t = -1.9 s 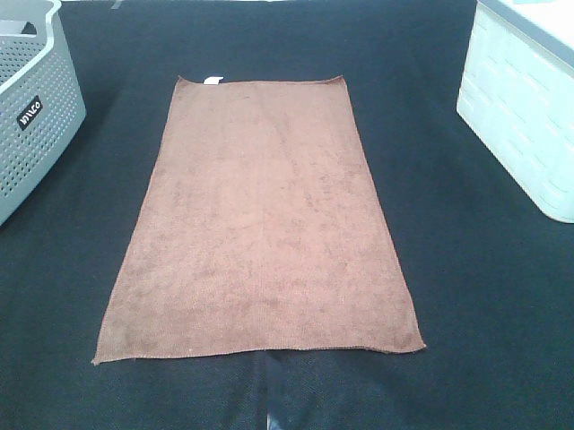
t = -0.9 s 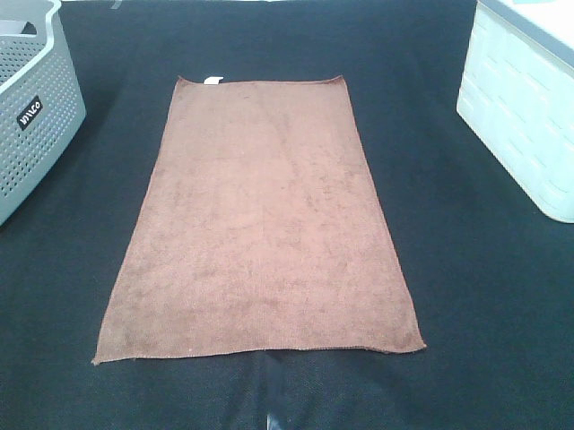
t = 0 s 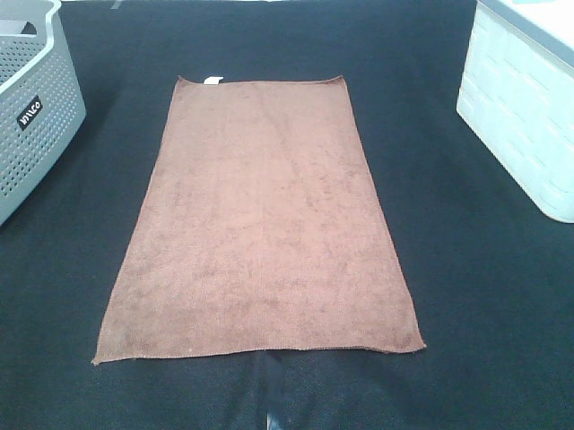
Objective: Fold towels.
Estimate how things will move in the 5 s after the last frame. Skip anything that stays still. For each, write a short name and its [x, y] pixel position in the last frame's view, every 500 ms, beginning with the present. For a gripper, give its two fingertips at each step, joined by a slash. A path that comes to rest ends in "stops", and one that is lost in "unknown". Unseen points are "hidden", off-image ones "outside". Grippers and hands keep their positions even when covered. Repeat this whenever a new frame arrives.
left gripper: outside outside outside outside outside outside [72, 269]/[64, 280] [125, 288]/[97, 316] [161, 289]/[119, 322] [155, 308]/[147, 316] [139, 316]/[135, 322]
right gripper: outside outside outside outside outside outside [480, 279]/[490, 291] [425, 292]/[463, 313] [367, 295]/[412, 316] [380, 306]/[387, 313] [400, 300]/[405, 307]

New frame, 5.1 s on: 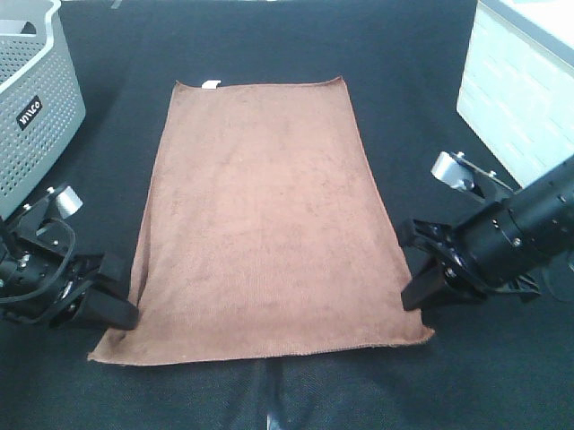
brown towel: [263, 230] [259, 256] [257, 220] [256, 182] [257, 164] [259, 151] [259, 149] [259, 153] stops
left gripper: [137, 317]/[133, 323] [116, 360]/[111, 367] [129, 282]/[125, 288] [144, 148]/[140, 154] [170, 99]/[166, 104] [180, 90]/[175, 96] [189, 90]/[173, 101] [199, 94]/[164, 113] [197, 109]/[162, 128] [197, 140]/[159, 154] [177, 159]/[135, 175]
right gripper: [403, 299]/[407, 306] [420, 339]/[425, 347] [400, 247]/[404, 254] [377, 144]/[381, 150] [361, 101]/[366, 106] [356, 91]/[361, 96] [347, 94]/[366, 99] [337, 104]/[376, 109] [338, 125]/[387, 134] [348, 139]/[399, 150] [357, 145]/[408, 156]

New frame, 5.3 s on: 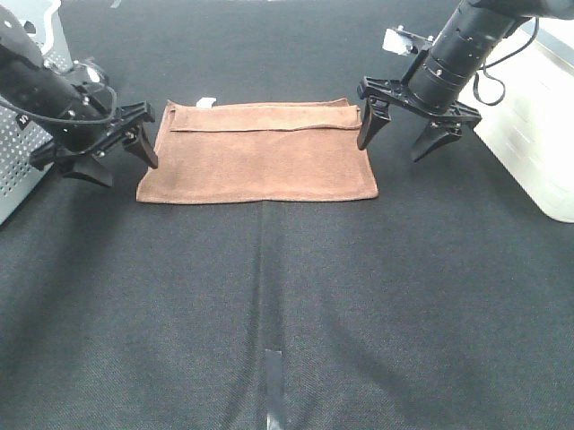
brown towel: [259, 154] [259, 154] [259, 154] [259, 154] [259, 154] [258, 152] [251, 181] [249, 173] [249, 160] stops
left gripper: [156, 166]/[111, 185] [163, 171]/[120, 190] [171, 174]/[131, 194] [174, 181]/[144, 196] [171, 190]/[161, 195] [160, 179]/[156, 184] [130, 213]/[125, 217] [135, 181]/[130, 185] [145, 139]/[140, 143] [161, 136]/[133, 149] [176, 143]/[125, 163]
right gripper: [361, 148]/[413, 159] [352, 153]/[401, 165] [343, 169]/[389, 180] [338, 178]/[376, 186] [340, 181]/[356, 183] [347, 174]/[353, 175] [367, 211]/[373, 212] [361, 183]/[367, 185] [352, 146]/[357, 147] [341, 138]/[368, 146] [332, 135]/[380, 149]

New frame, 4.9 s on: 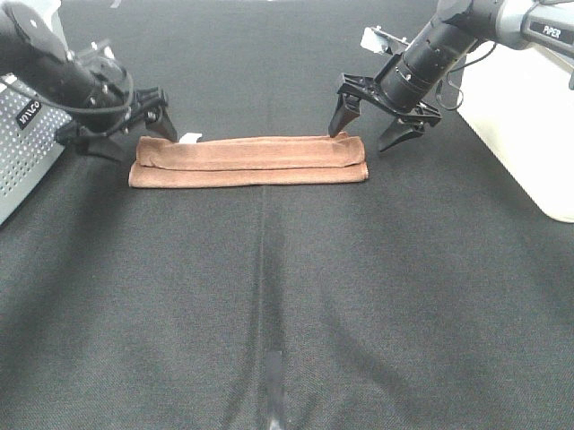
brown towel: [248, 161] [250, 161] [243, 156] [245, 152] [269, 153] [281, 155] stops
left gripper: [176, 139]/[124, 159] [171, 159]/[142, 170] [152, 142]/[143, 145] [177, 116]/[170, 120] [258, 109]/[250, 115] [309, 84]/[280, 101] [284, 58]/[241, 83] [209, 40]/[170, 66] [201, 50]/[160, 74] [182, 27]/[138, 47] outside
right gripper: [332, 135]/[380, 149] [332, 135]/[380, 149] [335, 123]/[385, 137] [345, 107]/[398, 119] [359, 99]/[414, 108] [354, 88]/[409, 98] [314, 94]/[364, 112] [254, 115]/[296, 146] [297, 122]/[339, 148] [324, 94]/[373, 112] outside

